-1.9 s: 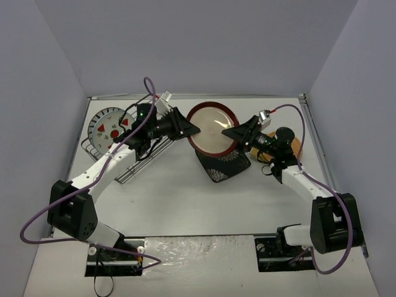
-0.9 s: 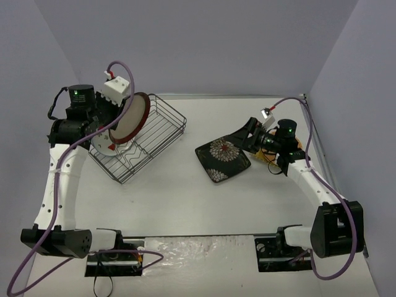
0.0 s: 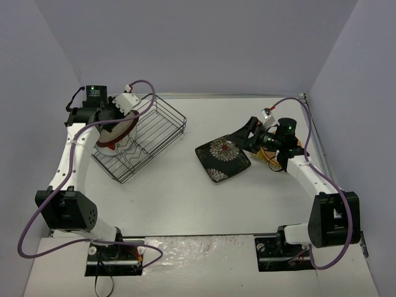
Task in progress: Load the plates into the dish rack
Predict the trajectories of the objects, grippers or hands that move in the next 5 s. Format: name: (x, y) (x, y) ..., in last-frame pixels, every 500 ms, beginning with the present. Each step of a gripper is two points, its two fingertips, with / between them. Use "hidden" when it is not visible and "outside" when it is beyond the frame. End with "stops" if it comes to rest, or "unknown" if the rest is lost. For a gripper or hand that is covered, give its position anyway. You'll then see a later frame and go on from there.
red-rimmed cream plate: (118, 128) (122, 135) (123, 139) (119, 137) stops
black square floral plate: (223, 158) (223, 158) (223, 158) (223, 158) (223, 158) (223, 158) (223, 158) (222, 157) (221, 157) (222, 160) (217, 153)
robot's left gripper: (110, 119)/(114, 123) (114, 125)/(117, 128) (115, 128)/(119, 132) (105, 114)/(122, 128) (92, 112)/(118, 111) (110, 144)/(131, 136) (114, 147)/(135, 140) (128, 146)/(149, 143) (141, 146)/(162, 146) (150, 145)/(171, 146) (161, 146)/(181, 145)
robot's right gripper: (227, 138)/(235, 144) (227, 135)/(234, 143) (227, 136)/(235, 143) (230, 141)/(242, 149) (238, 156)/(252, 166) (238, 166)/(249, 177) (237, 162)/(244, 173) (235, 159)/(239, 168) (237, 166)/(238, 167) (239, 166)/(240, 167) (237, 162)/(237, 163)

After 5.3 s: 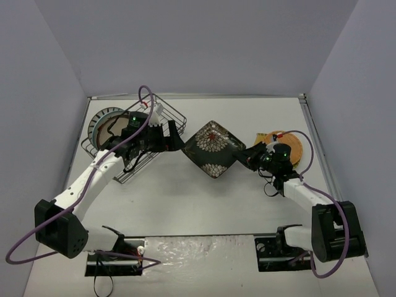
black square floral plate: (213, 149) (206, 144) (203, 144) (202, 146) (202, 147) (202, 148) (202, 147) (186, 141) (138, 115) (120, 115) (122, 124)
robot's left gripper: (164, 145)/(184, 144) (173, 135)/(192, 136) (183, 140)/(196, 139) (187, 140)/(192, 140) (183, 141)/(188, 141) (185, 144)/(189, 143) (190, 145)/(192, 145) (179, 143)/(181, 143) (127, 110)/(130, 111) (113, 110)/(115, 112) (113, 116)/(115, 118)
robot's right gripper: (233, 153)/(234, 155) (228, 146)/(228, 147) (226, 144)/(226, 145) (225, 145)/(225, 145) (224, 146)/(225, 147) (224, 146)/(224, 147) (224, 146)/(225, 147) (224, 140)/(231, 145) (231, 141)/(242, 145) stops

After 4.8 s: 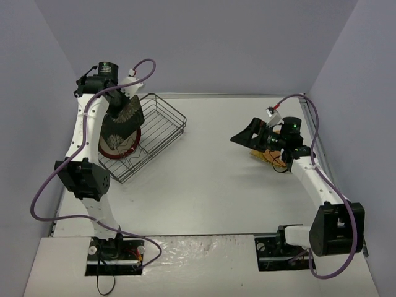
black square floral plate: (122, 121) (121, 127) (121, 131) (122, 137) stops
round orange wicker plate: (282, 148) (282, 148) (282, 148) (282, 148) (282, 148) (282, 148) (282, 148) (282, 148) (281, 148) (277, 147) (273, 145)
robot's left gripper: (115, 115)/(116, 117) (114, 119)/(116, 121) (116, 125)/(117, 126) (118, 133)/(120, 135) (113, 127)/(120, 132) (99, 113)/(122, 123) (95, 129)/(122, 128) (116, 153)/(141, 153) (123, 154)/(147, 156) stops
robot's right gripper: (231, 139)/(243, 144) (230, 139)/(242, 144) (230, 139)/(242, 144) (230, 139)/(242, 144) (232, 138)/(244, 142) (259, 133)/(277, 143) (280, 141)/(296, 157) (282, 148)/(296, 163) (282, 150)/(294, 165) (278, 148)/(290, 162) (281, 153)/(282, 156)

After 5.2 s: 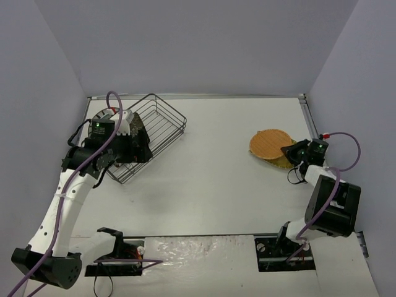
round orange wicker plate: (271, 144) (237, 132) (203, 133) (193, 136) (182, 135) (151, 129) (130, 132) (127, 141) (130, 147) stops
robot's left gripper: (128, 154)/(152, 154) (150, 143)/(169, 139) (172, 138)/(187, 132) (181, 136)/(183, 135) (178, 139)/(179, 139) (141, 125)/(143, 125) (121, 128)/(123, 129) (124, 133)/(125, 134) (122, 133)/(132, 143) (108, 116)/(132, 126) (118, 131)/(143, 136)
robot's right gripper: (282, 149)/(283, 150) (254, 134)/(254, 135) (214, 133)/(214, 133) (208, 136)/(208, 136) (205, 136)/(212, 141) (232, 132)/(247, 136) (235, 139)/(250, 142) (236, 139)/(251, 143) (242, 140)/(258, 146) (277, 146)/(295, 161) (290, 157)/(300, 173)

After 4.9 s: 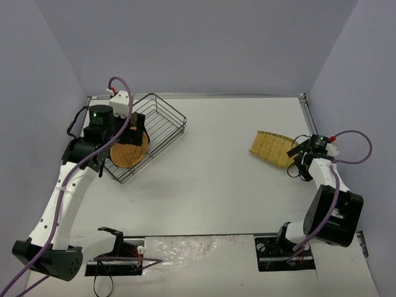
yellow oblong bamboo plate: (275, 150) (275, 150) (270, 141) (242, 134) (212, 137) (204, 143) (205, 144) (190, 142) (148, 136) (132, 145) (134, 145)
robot's left gripper: (117, 126)/(142, 132) (124, 138)/(148, 142) (129, 139)/(153, 143) (151, 128)/(171, 131) (181, 129)/(198, 134) (186, 132)/(200, 136) (194, 136)/(196, 136) (184, 135)/(186, 136) (135, 125)/(137, 126) (122, 132)/(124, 133) (127, 129)/(128, 130)
robot's right gripper: (290, 157)/(302, 173) (287, 160)/(292, 168) (288, 153)/(289, 155) (258, 136)/(259, 137) (233, 135)/(234, 135) (228, 137)/(229, 137) (228, 137)/(229, 137) (225, 135)/(233, 133) (237, 130)/(249, 132) (238, 131)/(251, 133) (241, 131)/(254, 134)

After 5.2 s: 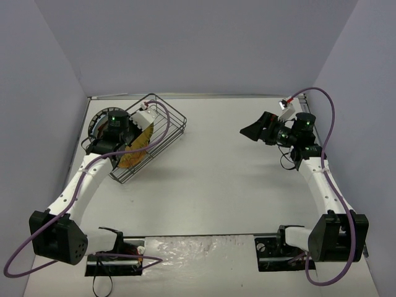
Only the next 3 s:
robot's left gripper: (127, 128)/(128, 129) (130, 135)/(131, 136) (126, 135)/(135, 143) (109, 120)/(133, 130) (67, 137)/(101, 134) (57, 173)/(91, 168) (45, 196)/(79, 188)
robot's right gripper: (241, 131)/(254, 134) (241, 131)/(254, 134) (241, 131)/(254, 134) (248, 123)/(264, 126) (280, 106)/(306, 110) (286, 132)/(316, 135) (286, 143)/(316, 145)

